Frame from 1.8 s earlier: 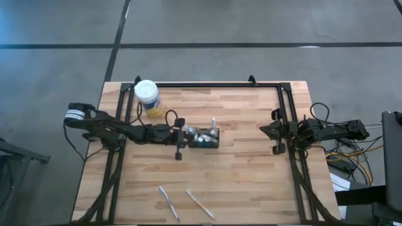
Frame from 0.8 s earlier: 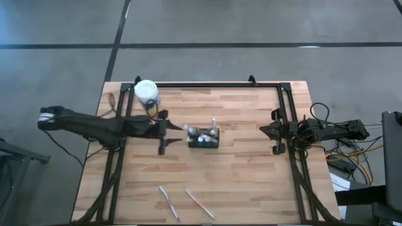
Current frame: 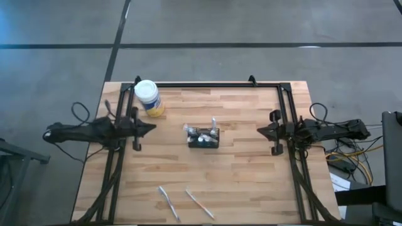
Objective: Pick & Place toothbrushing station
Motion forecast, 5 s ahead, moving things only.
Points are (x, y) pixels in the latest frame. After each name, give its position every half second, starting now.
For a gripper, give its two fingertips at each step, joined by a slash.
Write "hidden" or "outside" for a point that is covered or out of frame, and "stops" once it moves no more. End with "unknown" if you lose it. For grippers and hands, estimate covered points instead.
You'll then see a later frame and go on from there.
orange and white toothbrush: (200, 204) (200, 204) (200, 204) (200, 204) (200, 204) (200, 204) (202, 202) (210, 195) hidden (205, 168) (223, 155)
robot's left gripper: (158, 127)/(158, 127) (160, 135)/(160, 135) (158, 134)/(158, 134) (158, 134)/(158, 134) (158, 135)/(158, 135) (158, 135)/(158, 135) (158, 134)/(158, 134) (158, 134)/(158, 134) (158, 134)/(158, 134) (158, 132)/(158, 132) (156, 130)/(156, 130)
robot's right gripper: (257, 130)/(257, 130) (254, 132)/(254, 131) (236, 147)/(236, 147) (196, 182)/(196, 181) (189, 207)/(191, 198) (194, 207)/(197, 198) (197, 207)/(200, 197) (207, 195)/(209, 185) (208, 189)/(208, 188) (203, 171)/(203, 170) (221, 152)/(221, 151)

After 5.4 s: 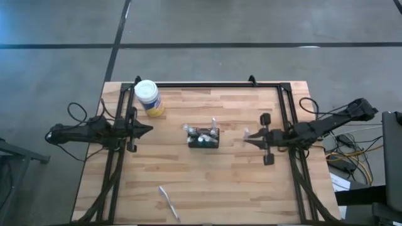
orange and white toothbrush: (247, 137) (250, 135) (254, 133) (239, 135) (215, 136) (202, 133) (200, 132) (199, 132) (195, 132) (175, 134) (169, 138)
robot's left gripper: (155, 129)/(155, 129) (158, 131)/(158, 131) (166, 127)/(166, 128) (183, 117)/(184, 120) (199, 122)/(199, 132) (201, 123)/(200, 133) (201, 125)/(201, 133) (201, 128)/(201, 131) (201, 129)/(201, 130) (181, 125)/(181, 126) (172, 140)/(171, 140)
robot's right gripper: (241, 139)/(241, 138) (248, 139)/(248, 138) (253, 137)/(253, 136) (240, 136)/(240, 136) (211, 137)/(211, 136) (200, 132)/(200, 132) (199, 130)/(199, 130) (199, 129)/(199, 129) (199, 130)/(199, 126) (218, 129)/(217, 117) (248, 121)/(248, 121)

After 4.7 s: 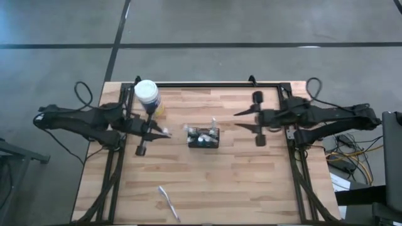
orange and white toothbrush: (166, 134) (171, 140) (178, 135) (192, 136) stops
robot's left gripper: (171, 133)/(171, 134) (173, 140)/(173, 141) (180, 134)/(180, 135) (190, 136)/(190, 136) (193, 137)/(193, 137) (194, 137)/(194, 137) (193, 134)/(193, 135) (192, 133)/(192, 136) (190, 127)/(190, 137) (172, 128)/(171, 137) (163, 160)/(163, 161)
robot's right gripper: (233, 124)/(232, 116) (251, 123)/(251, 123) (249, 127)/(249, 127) (249, 127)/(249, 127) (249, 127)/(249, 127) (248, 128)/(248, 128) (247, 128)/(247, 128) (247, 128)/(247, 128) (247, 128)/(247, 128) (245, 129)/(245, 129) (244, 130)/(244, 130)

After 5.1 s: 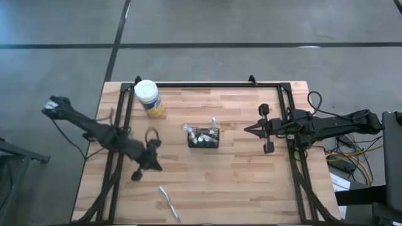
blue and white toothbrush: (170, 203) (170, 203) (170, 203) (170, 198) (172, 183) (181, 151) (192, 131) (195, 126) (194, 122) stops
robot's left gripper: (162, 168)/(162, 169) (164, 191)/(160, 200) (167, 193)/(161, 201) (171, 195)/(167, 202) (171, 191)/(171, 192) (179, 149)/(179, 149) (191, 127)/(191, 128) (193, 124)/(193, 125) (191, 117)/(190, 118) stops
robot's right gripper: (244, 129)/(244, 129) (244, 129)/(244, 129) (244, 129)/(244, 129) (244, 129)/(244, 129) (244, 129)/(244, 129) (242, 128)/(242, 128) (225, 126)/(225, 122) (215, 133)/(213, 121) (219, 132)/(217, 119) (212, 132)/(211, 121) (208, 129)/(208, 125)

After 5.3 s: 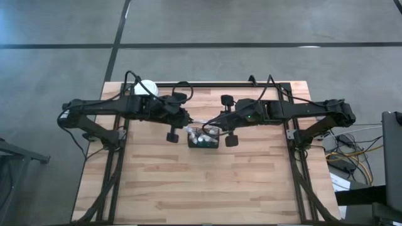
blue and white toothbrush: (194, 121) (205, 122) (217, 121) (203, 127) (202, 125) (201, 124) (201, 124) (205, 123) stops
robot's left gripper: (192, 119)/(192, 119) (182, 113)/(181, 121) (173, 114)/(173, 123) (190, 113)/(191, 120) (201, 115)/(201, 124) (201, 119)/(201, 124) (202, 121)/(202, 123) (207, 120)/(207, 122) stops
robot's right gripper: (209, 125)/(209, 124) (219, 122)/(219, 121) (232, 122)/(232, 121) (219, 127)/(218, 126) (215, 124)/(215, 123) (216, 124)/(216, 123) (211, 124)/(211, 122) (216, 128)/(216, 118) (217, 127)/(217, 115) (199, 130)/(198, 119) (202, 128)/(202, 122)

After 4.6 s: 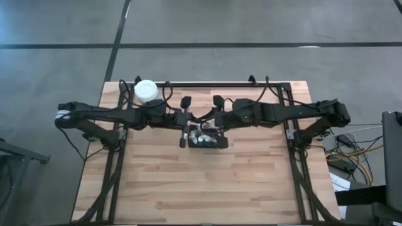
blue and white toothbrush: (205, 125) (205, 125) (205, 125) (209, 125) (218, 124) (229, 126) (229, 133) (218, 134) (211, 135) stops
robot's left gripper: (208, 122)/(208, 123) (208, 121)/(208, 121) (208, 121)/(208, 121) (208, 121)/(208, 121) (190, 113)/(189, 126) (170, 122)/(170, 123) (167, 128)/(167, 128) stops
robot's right gripper: (198, 129)/(198, 120) (204, 131)/(203, 124) (205, 131)/(204, 122) (205, 124)/(205, 123) (214, 124)/(213, 124) (227, 129)/(227, 128) (226, 136)/(226, 135) (212, 135)/(212, 134) (210, 135)/(210, 134) (210, 138)/(210, 137) (210, 140)/(210, 134)

